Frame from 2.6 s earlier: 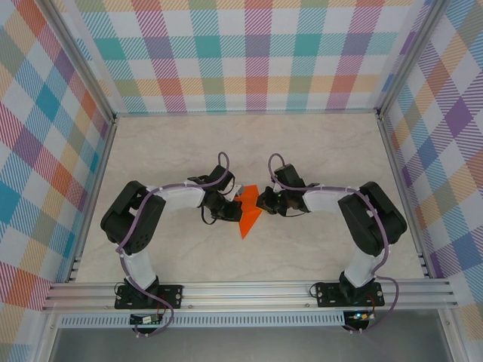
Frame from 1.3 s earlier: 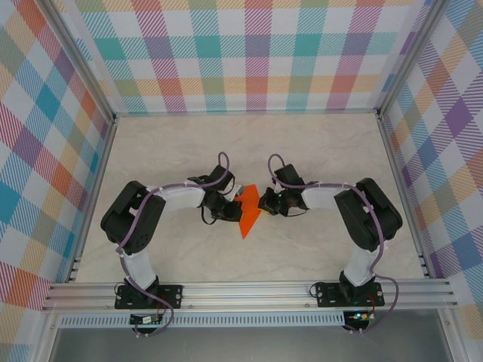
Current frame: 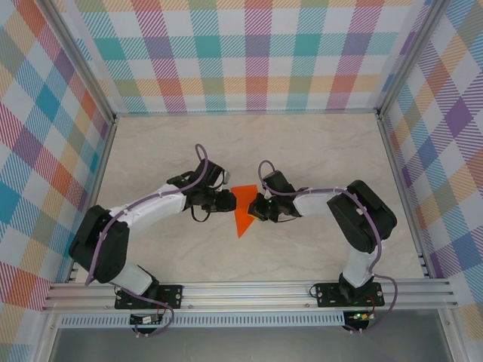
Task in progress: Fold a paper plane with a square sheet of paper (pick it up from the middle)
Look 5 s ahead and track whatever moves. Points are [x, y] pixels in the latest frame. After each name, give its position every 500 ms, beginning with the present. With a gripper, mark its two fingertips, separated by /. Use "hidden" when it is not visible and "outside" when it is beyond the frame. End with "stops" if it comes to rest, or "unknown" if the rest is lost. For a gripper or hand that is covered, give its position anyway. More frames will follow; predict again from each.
robot's left gripper: [228, 206]/[233, 206] [244, 219]/[245, 219] [249, 226]/[250, 226] [246, 232]/[247, 232] [242, 237]/[243, 237] [235, 243]/[237, 243] [240, 227]/[242, 227] stops

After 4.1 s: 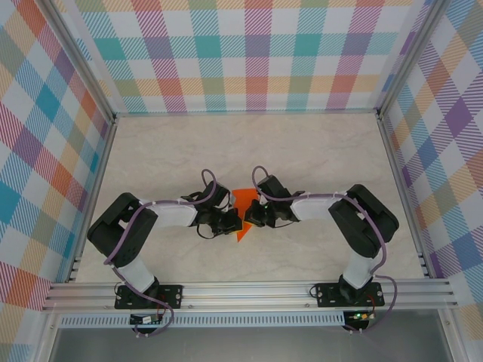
robot's left gripper: [241, 230]/[241, 230] [241, 230]/[241, 230] [241, 230]/[241, 230] [238, 230]/[238, 230] [231, 230]/[232, 230] [231, 217]/[233, 216] [229, 218]/[231, 218] [227, 220]/[228, 219] [227, 219]/[229, 219] [219, 216]/[224, 215] [215, 220]/[228, 220]
robot's right gripper: [245, 220]/[246, 221] [247, 219]/[248, 220] [255, 210]/[256, 211] [266, 201]/[270, 204] [265, 206]/[276, 213] [258, 209]/[269, 217] [248, 209]/[259, 215] [246, 211]/[256, 218] [241, 204]/[250, 209] [240, 201]/[245, 203] [250, 207]/[251, 207]

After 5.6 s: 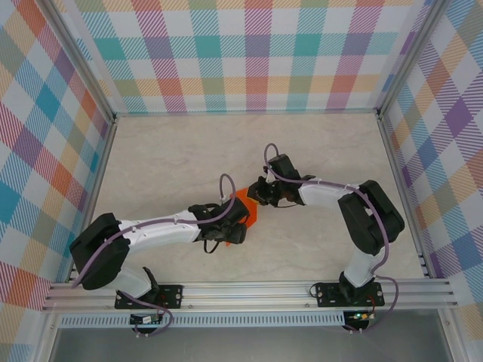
robot's left gripper: [226, 230]/[240, 233] [225, 231]/[238, 234] [230, 230]/[235, 231] [230, 229]/[230, 229] [235, 227]/[235, 227] [232, 228]/[232, 228] [227, 231]/[232, 234] [231, 232]/[235, 234] [229, 235]/[236, 238] [227, 236]/[234, 239] [226, 238]/[232, 240]
robot's right gripper: [247, 196]/[248, 197] [243, 197]/[246, 199] [243, 197]/[246, 200] [256, 200]/[262, 204] [273, 199]/[282, 204] [276, 203]/[286, 209] [272, 205]/[281, 211] [267, 206]/[276, 212] [263, 205]/[273, 211] [262, 206]/[271, 212] [259, 208]/[269, 214]

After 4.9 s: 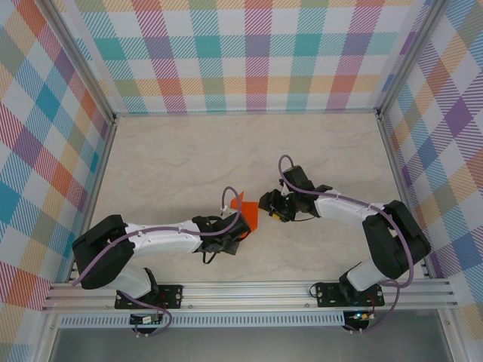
robot's right gripper: [259, 208]/[269, 214] [258, 208]/[268, 214] [257, 209]/[267, 215] [256, 208]/[266, 214] [253, 212]/[263, 218] [247, 216]/[258, 221] [237, 210]/[248, 216] [236, 209]/[248, 215] [237, 206]/[248, 212] [238, 211]/[243, 213] [238, 211]/[242, 213]

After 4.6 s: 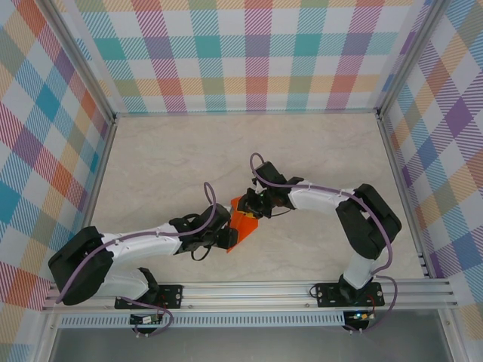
robot's right gripper: [238, 211]/[243, 213] [238, 210]/[242, 213] [237, 210]/[242, 213] [238, 211]/[243, 214] [243, 207]/[252, 211] [248, 214]/[253, 216] [240, 219]/[244, 221] [236, 220]/[240, 222] stops

